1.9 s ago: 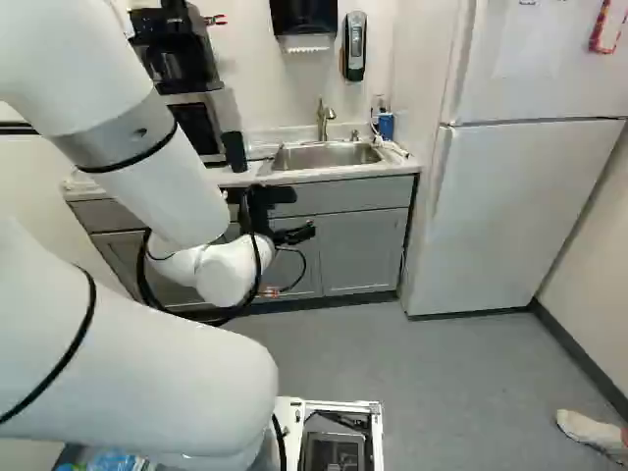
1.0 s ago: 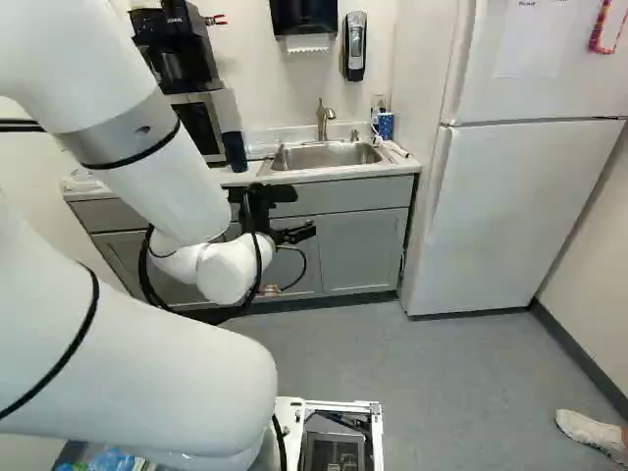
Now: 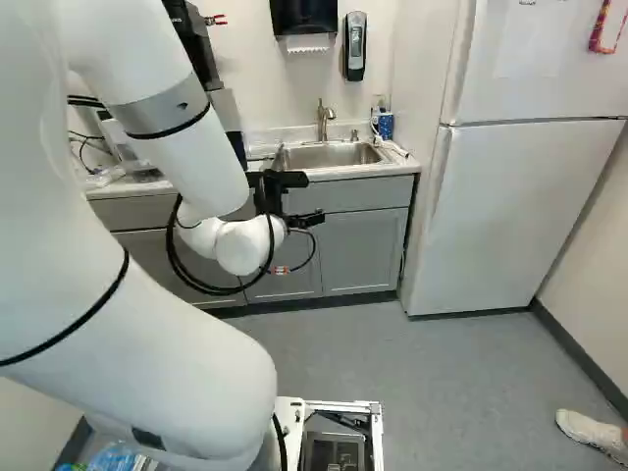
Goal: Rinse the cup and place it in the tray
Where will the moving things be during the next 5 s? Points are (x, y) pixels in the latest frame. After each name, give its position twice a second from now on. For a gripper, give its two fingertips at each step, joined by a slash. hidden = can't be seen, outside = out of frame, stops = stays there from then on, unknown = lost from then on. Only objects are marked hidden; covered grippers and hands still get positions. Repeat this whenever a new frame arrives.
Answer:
black two-finger gripper: (268, 217)/(321, 212) (269, 202)/(322, 197) (270, 189)/(323, 184) (270, 177)/(323, 173) (267, 168)/(320, 164) (265, 157)/(318, 153) (261, 146)/(314, 142) (258, 136)/(311, 132) (255, 126)/(308, 122) (252, 117)/(305, 113) (249, 108)/(302, 105)

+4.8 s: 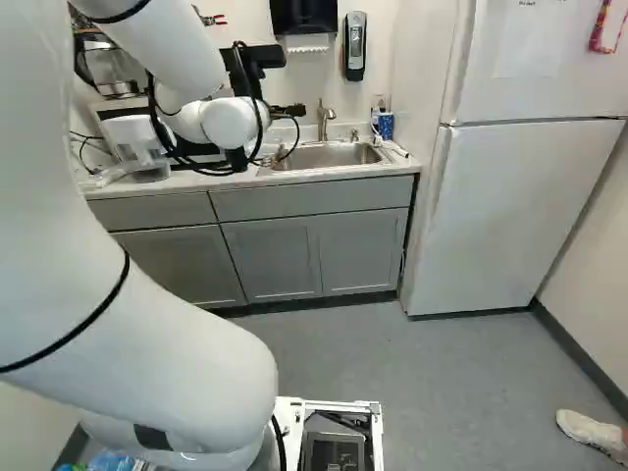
black two-finger gripper: (250, 112)/(303, 108) (247, 103)/(300, 100) (245, 94)/(298, 91) (243, 90)/(296, 87) stops

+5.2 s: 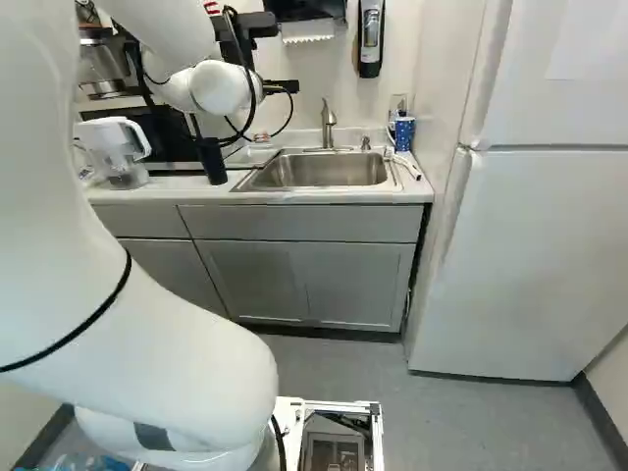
metal faucet lever: (326, 105) (332, 107) (338, 109) (333, 110) (326, 112) (320, 113) stops
black two-finger gripper: (243, 89)/(296, 86) (243, 89)/(296, 86) (243, 89)/(296, 86) (243, 89)/(296, 86) (243, 89)/(296, 86) (243, 89)/(296, 86) (243, 89)/(296, 86) (243, 89)/(296, 86) (246, 91)/(298, 88) (252, 96)/(303, 94) (260, 99)/(309, 98)

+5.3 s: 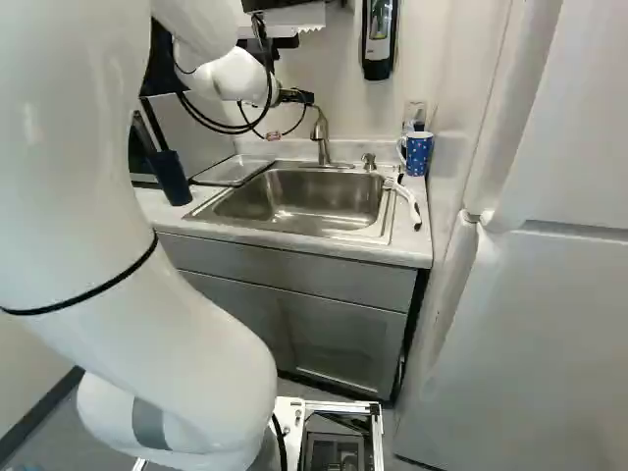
black two-finger gripper: (265, 99)/(312, 98) (270, 101)/(317, 100) (275, 104)/(321, 103) (277, 108)/(321, 107) (276, 110)/(320, 110) (276, 106)/(320, 106) (278, 99)/(321, 99) (279, 98)/(323, 98) (281, 99)/(326, 99) (283, 105)/(331, 106) (282, 120)/(333, 121)

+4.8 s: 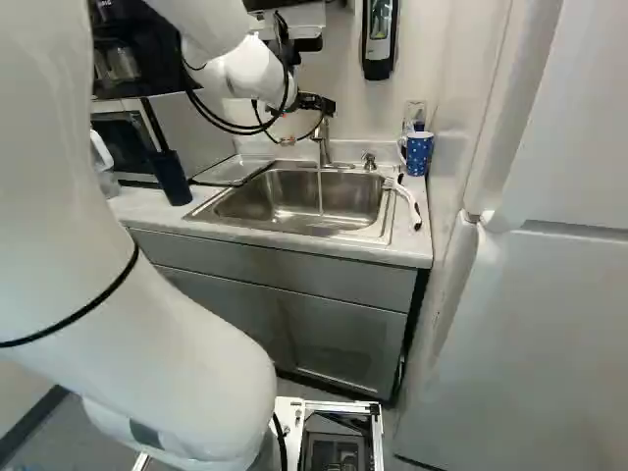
black two-finger gripper: (284, 112)/(333, 113) (281, 132)/(333, 133) (276, 149)/(329, 153) (268, 163)/(326, 168) (266, 164)/(324, 168) (255, 163)/(314, 168) (238, 164)/(298, 168) (222, 168)/(281, 168) (206, 172)/(263, 169) (192, 177)/(246, 171) (173, 179)/(230, 171)

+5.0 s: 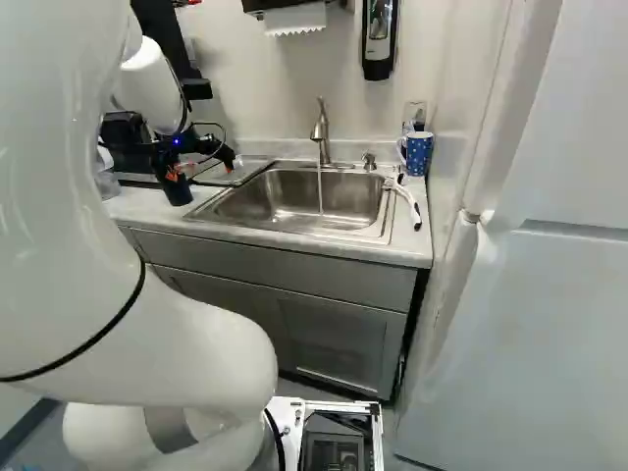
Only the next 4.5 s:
black two-finger gripper: (173, 179)/(230, 171) (152, 180)/(211, 172) (141, 182)/(200, 172) (138, 186)/(196, 177) (139, 184)/(197, 175) (143, 180)/(200, 171) (146, 176)/(202, 168) stops

